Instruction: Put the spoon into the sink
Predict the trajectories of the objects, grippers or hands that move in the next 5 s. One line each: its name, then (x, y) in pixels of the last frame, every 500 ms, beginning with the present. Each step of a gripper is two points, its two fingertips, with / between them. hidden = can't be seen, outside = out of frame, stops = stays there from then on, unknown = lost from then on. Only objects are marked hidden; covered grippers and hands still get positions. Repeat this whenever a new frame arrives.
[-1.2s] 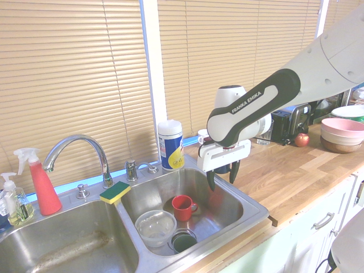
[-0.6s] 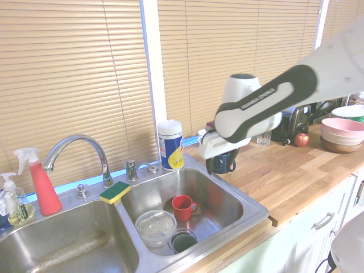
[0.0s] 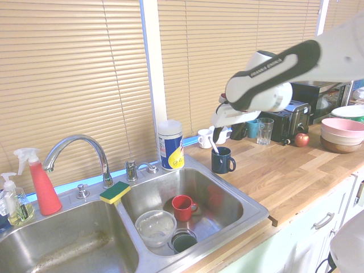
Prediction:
metal spoon with white handle: (218, 152) (218, 152) (218, 152) (218, 152) (218, 152) (218, 153) (217, 152) (217, 143) (214, 150) (206, 174) (204, 195)
robot gripper: (214, 143)/(232, 138) (213, 145)/(229, 140) (210, 147)/(225, 142) (210, 149)/(222, 144) (211, 148)/(219, 145) (212, 148)/(216, 146) (211, 145)/(215, 143) (212, 133)/(216, 131) (209, 138)/(213, 137) (199, 164)/(202, 162) (195, 186)/(198, 183)

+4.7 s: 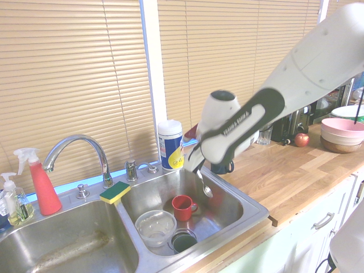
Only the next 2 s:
metal spoon with white handle: (203, 182) (204, 201) (202, 214) (201, 221) (199, 222)
robot gripper: (195, 173)/(198, 171) (195, 192)/(198, 189) (192, 206)/(195, 203) (188, 213)/(191, 211) (186, 215)/(189, 212)

